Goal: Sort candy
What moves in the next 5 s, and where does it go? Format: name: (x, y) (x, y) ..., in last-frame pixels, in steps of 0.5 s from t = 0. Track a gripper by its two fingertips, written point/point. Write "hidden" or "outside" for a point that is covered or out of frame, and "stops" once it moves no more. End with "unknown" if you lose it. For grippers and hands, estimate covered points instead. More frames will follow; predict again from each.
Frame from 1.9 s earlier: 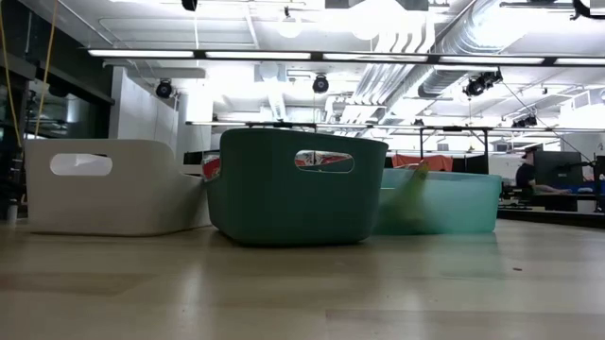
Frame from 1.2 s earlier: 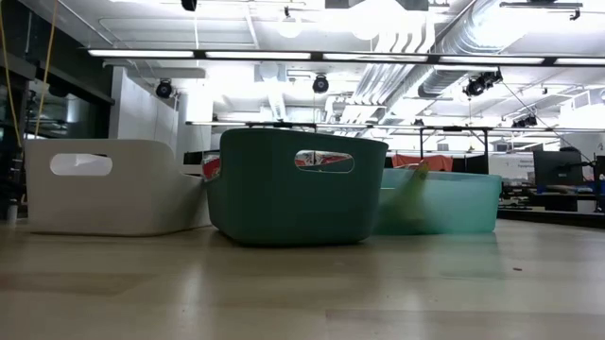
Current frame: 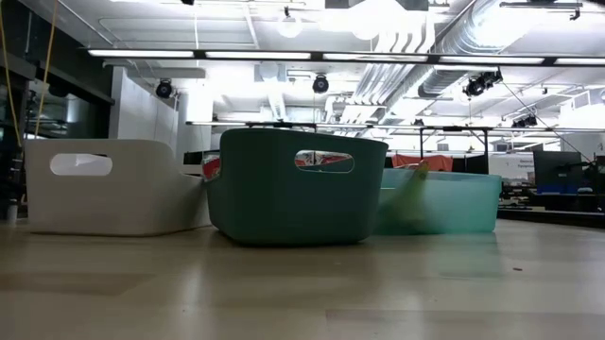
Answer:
robot's right gripper: outside outside outside (256, 14)/(256, 14) (249, 52)/(253, 68) (329, 93)/(322, 121) outside/(456, 39) outside outside outside outside

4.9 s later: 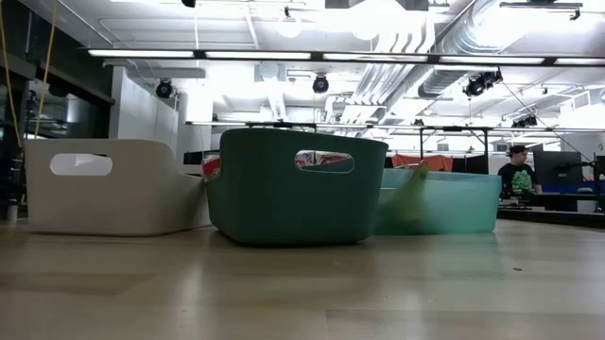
robot's left gripper: outside outside outside outside outside outside outside (153, 34)/(153, 34) stops
robot's right gripper: outside outside outside (272, 55)/(272, 55) (293, 16)/(299, 29) outside outside outside (458, 11)/(458, 11) (473, 54)/(473, 54) (480, 105)/(480, 105)

